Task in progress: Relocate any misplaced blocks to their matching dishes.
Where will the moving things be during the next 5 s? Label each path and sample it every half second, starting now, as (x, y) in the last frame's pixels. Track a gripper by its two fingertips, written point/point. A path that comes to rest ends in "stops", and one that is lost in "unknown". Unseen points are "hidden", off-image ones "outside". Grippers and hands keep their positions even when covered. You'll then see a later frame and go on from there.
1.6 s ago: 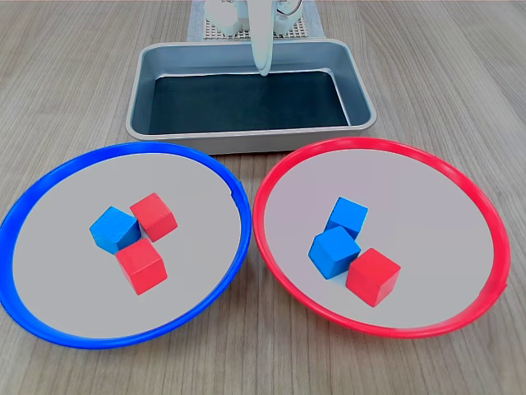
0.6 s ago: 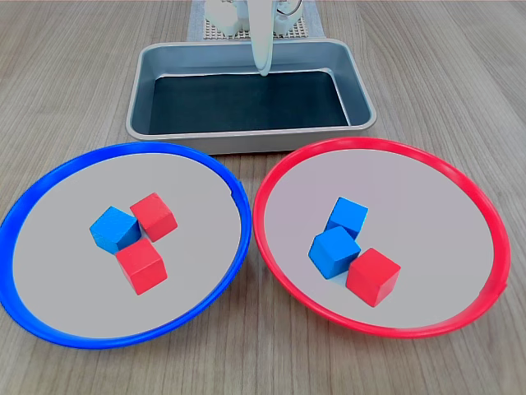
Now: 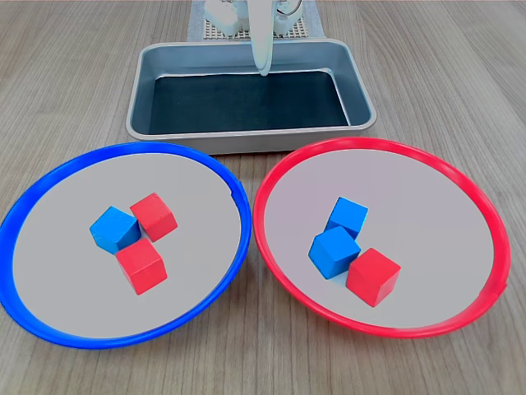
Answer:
white robot gripper: (264, 74)/(261, 68) (264, 74)/(261, 68) (264, 74)/(261, 68) (264, 74)/(261, 68) (262, 78)/(261, 72) (246, 80)/(249, 77) (229, 82)/(237, 81) (208, 96)/(221, 98) (170, 160)/(188, 166) (153, 191)/(175, 202) (152, 198)/(174, 217)

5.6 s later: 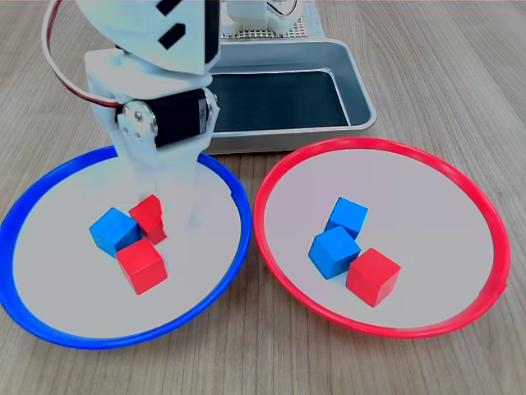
red cube: (152, 220) (184, 191) (216, 163) (368, 159) (416, 208) (400, 236) (390, 246) stops
white robot gripper: (150, 207)/(173, 235) (179, 181)/(207, 208) (208, 155)/(241, 181) (347, 154)/(397, 175) (390, 199)/(442, 222) (379, 192)/(444, 206) (362, 187)/(429, 198) (345, 193)/(403, 207) (327, 199)/(378, 215) (322, 204)/(369, 222) (320, 209)/(364, 229)

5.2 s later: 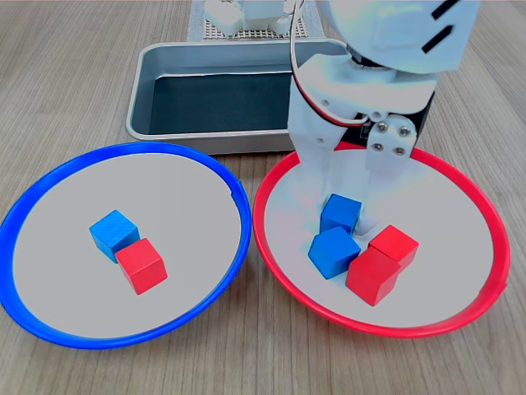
blue cube: (340, 216) (356, 182) (314, 175) (234, 186) (172, 200) (179, 221) (168, 233) (159, 243) stops
red cube: (141, 266) (141, 266) (141, 266) (141, 266) (141, 266) (140, 266) (135, 269) (131, 272) stops
white robot gripper: (319, 211)/(362, 232) (334, 178)/(379, 198) (296, 170)/(338, 192) (222, 178)/(258, 206) (164, 188)/(195, 218) (168, 202)/(198, 225) (155, 205)/(187, 233) (138, 214)/(173, 245) (110, 243)/(149, 267) (108, 251)/(150, 279) (106, 259)/(151, 291)

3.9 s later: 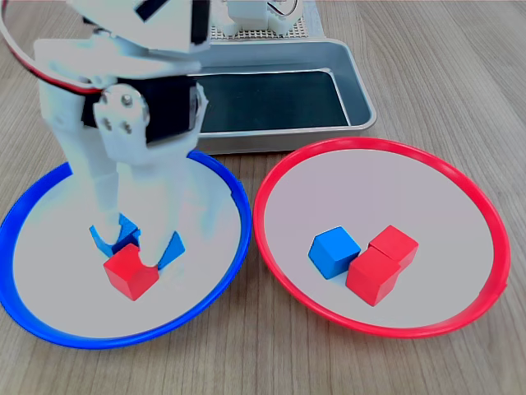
red cube: (131, 272) (131, 272) (131, 272) (132, 272) (132, 274) (135, 272) (177, 237) (279, 183) (364, 180) (368, 198) (373, 217)
blue cube: (115, 235) (116, 235) (116, 235) (118, 234) (122, 231) (129, 227) (133, 223) (128, 224) stops
white robot gripper: (110, 241)/(149, 264) (108, 249)/(150, 276) (106, 258)/(151, 289) (106, 264)/(152, 299) (114, 261)/(154, 297) (122, 252)/(157, 294) (160, 221)/(201, 259) (255, 180)/(305, 203) (340, 187)/(387, 196) (346, 204)/(392, 212) (354, 210)/(407, 221)

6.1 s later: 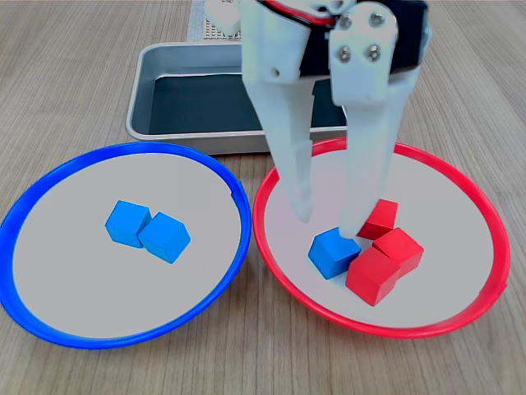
red cube: (398, 253) (398, 253) (398, 253) (398, 253) (398, 253) (401, 250) (407, 246) (414, 241) stops
blue cube: (334, 252) (334, 252) (334, 252) (334, 252) (334, 252) (334, 252) (334, 252) (340, 243) (354, 223) (369, 202) (261, 179)
red cube: (373, 276) (373, 276) (373, 276) (373, 276) (373, 276) (376, 273) (383, 267) (389, 263) stops
white robot gripper: (304, 220)/(348, 236) (299, 217)/(338, 243) (283, 233)/(319, 266) (287, 243)/(325, 275) (297, 250)/(337, 280) (304, 247)/(345, 278) (312, 241)/(353, 276) (324, 229)/(365, 266) (335, 211)/(378, 246) (347, 193)/(391, 225) (242, 171)/(284, 204)

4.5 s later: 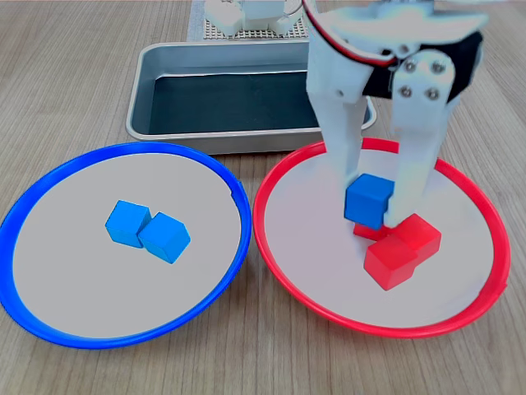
blue cube: (369, 202) (261, 179) (103, 204) (112, 249) (127, 253) (136, 256) stops
blue cube: (128, 224) (128, 224) (128, 224) hidden hidden (144, 216) stops
white robot gripper: (347, 193)/(391, 225) (242, 171)/(284, 204) (95, 191)/(123, 232) (103, 232)/(126, 274) (117, 231)/(143, 267) (126, 202)/(154, 230) (176, 128)/(197, 137) (261, 53)/(268, 47) (254, 25)/(253, 15) (252, 50)/(251, 41) (251, 69)/(250, 62)

